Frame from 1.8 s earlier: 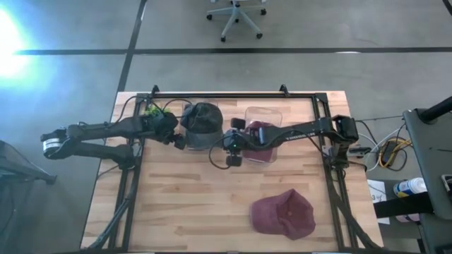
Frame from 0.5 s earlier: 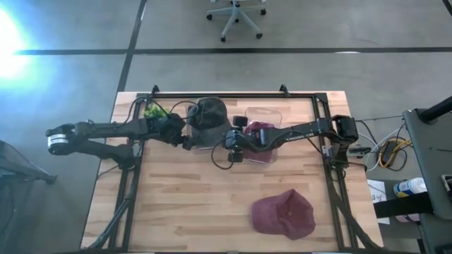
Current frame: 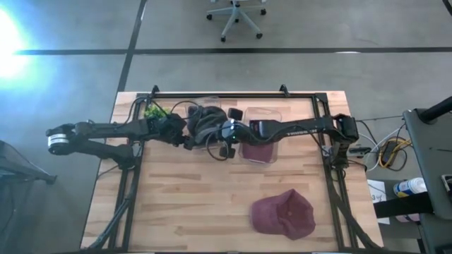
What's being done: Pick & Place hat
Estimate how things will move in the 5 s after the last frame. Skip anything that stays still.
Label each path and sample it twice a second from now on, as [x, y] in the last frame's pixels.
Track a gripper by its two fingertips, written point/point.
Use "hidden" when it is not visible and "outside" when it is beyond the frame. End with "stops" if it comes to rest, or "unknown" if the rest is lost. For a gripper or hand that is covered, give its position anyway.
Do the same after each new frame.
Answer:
robot's left gripper: [190, 140]/[197, 143] [192, 141]/[198, 144] [191, 142]/[197, 145] [191, 143]/[197, 146] [194, 139]/[200, 142] [200, 137]/[206, 140] [210, 146]/[215, 150] [207, 134]/[214, 140] [209, 134]/[215, 142] [204, 138]/[210, 145] [205, 141]/[211, 147]
robot's right gripper: [217, 133]/[217, 133] [210, 129]/[210, 129] [204, 135]/[204, 135] [207, 141]/[207, 141] [217, 150]/[216, 147] [218, 147]/[217, 140] [220, 143]/[219, 136] [233, 136]/[234, 128] [220, 126]/[221, 123] [209, 120]/[209, 119] [204, 106]/[205, 105]

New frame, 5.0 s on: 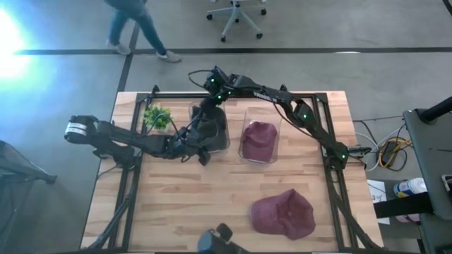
robot's left gripper: [205, 141]/[211, 147] [205, 142]/[211, 149] [206, 143]/[212, 150] [204, 145]/[210, 152] [208, 141]/[214, 149] [210, 138]/[215, 147] [220, 154]/[222, 165] [222, 183]/[220, 192] [221, 208]/[221, 216] [238, 219]/[241, 225] [249, 217]/[254, 223]
robot's right gripper: [204, 106]/[205, 105] [203, 101]/[204, 100] [202, 122]/[202, 121] [202, 108]/[202, 107] [215, 110]/[215, 108] [243, 123]/[243, 121] [274, 164]/[275, 163] [290, 203]/[297, 199] [294, 226]/[301, 223] [302, 242]/[309, 237] [299, 240]/[306, 235]

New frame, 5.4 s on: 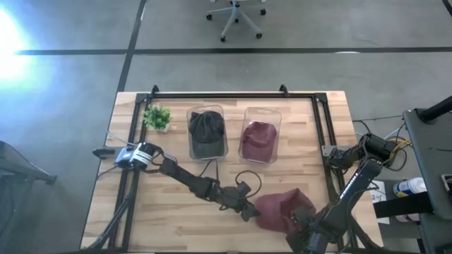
maroon baseball cap: [285, 212] [287, 210] [284, 206] [281, 203] [272, 201] [240, 204] [224, 206] [225, 208] [223, 210] [221, 214] [218, 213]
robot's left gripper: [256, 210]/[260, 215] [261, 204]/[265, 209] [262, 203]/[265, 207] [263, 204]/[264, 206] [264, 204]/[264, 204] [216, 196]/[216, 196] [208, 217]/[208, 217] [214, 216]/[214, 216] [213, 219]/[213, 219] [205, 227]/[205, 227] [197, 223]/[197, 223]
robot's right gripper: [298, 238]/[304, 233] [289, 231]/[295, 226] [275, 223]/[280, 217] [269, 224]/[273, 217] [298, 223]/[304, 217] [305, 212]/[311, 205] [260, 208]/[262, 203] [233, 207]/[234, 207] [237, 205]/[237, 205] [265, 187]/[265, 187] [249, 196]/[249, 196]

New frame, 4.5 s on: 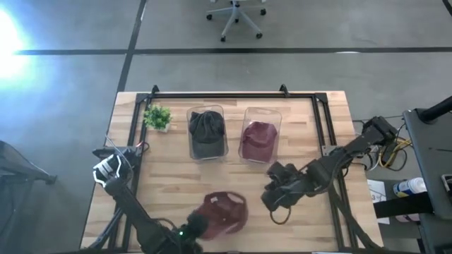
maroon baseball cap: [221, 214] [218, 213] [217, 213] [216, 213] [216, 213] [217, 213] [216, 214] [221, 212] [240, 199] [241, 188] [239, 190]
robot's left gripper: [205, 227]/[205, 227] [197, 223]/[197, 223] [200, 221]/[200, 221] [207, 216]/[207, 216] [206, 219]/[205, 219] [204, 222]/[204, 222] [204, 221]/[204, 222] [208, 220]/[208, 220] [229, 215]/[229, 216] [233, 203]/[234, 203] [231, 200]/[231, 200]
robot's right gripper: [265, 187]/[265, 187] [249, 196]/[249, 196] [236, 201]/[236, 201] [214, 219]/[214, 219] [217, 217]/[218, 217] [219, 216]/[219, 216] [221, 218]/[221, 217] [236, 194]/[237, 189] [264, 172]/[267, 169] [282, 197]/[286, 194] [271, 224]/[276, 221]

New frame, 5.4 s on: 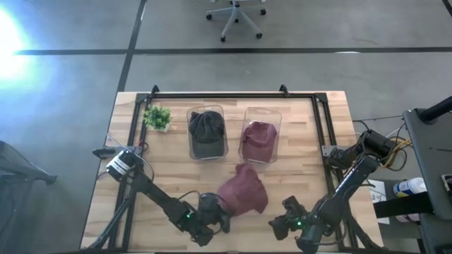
maroon baseball cap: [242, 192] [242, 194] [243, 195] [243, 197] [245, 197] [243, 193] [248, 193] [252, 192] [254, 191] [256, 192] [257, 191]
robot's left gripper: [231, 206]/[235, 209] [215, 223]/[218, 232] [209, 199]/[208, 209] [217, 202]/[216, 212] [223, 212]/[222, 222] [222, 210]/[221, 220] [224, 206]/[224, 216] [224, 208]/[223, 218] [224, 208]/[223, 218] [232, 206]/[231, 217] [235, 203]/[235, 213]
robot's right gripper: [269, 223]/[275, 220] [269, 226]/[274, 223] [267, 224]/[273, 221] [263, 230]/[268, 228] [259, 219]/[265, 217] [255, 208]/[260, 206] [260, 222]/[266, 219] [259, 212]/[264, 209] [255, 208]/[260, 204] [260, 216]/[265, 212] [266, 213]/[271, 211]

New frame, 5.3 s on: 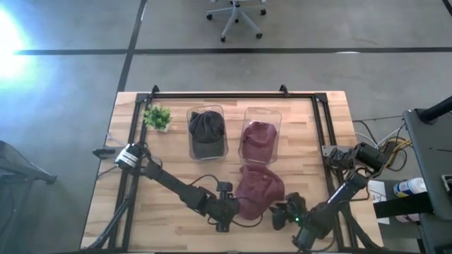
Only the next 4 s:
maroon baseball cap: [258, 191] [255, 190] [255, 190] [259, 187] [263, 174] [264, 147] [260, 140] [256, 138] [251, 136]
robot's left gripper: [235, 203]/[234, 213] [233, 206]/[232, 216] [234, 206]/[233, 216] [234, 206]/[233, 216] [226, 202]/[227, 213] [224, 200]/[228, 210] [225, 197]/[229, 207] [224, 194]/[228, 204] [225, 192]/[229, 202]
robot's right gripper: [270, 208]/[275, 204] [261, 208]/[265, 204] [253, 213]/[255, 207] [253, 203]/[254, 201] [254, 209]/[254, 209] [264, 175]/[264, 174] [261, 149]/[261, 149] [252, 157]/[252, 157] [256, 161]/[258, 160]

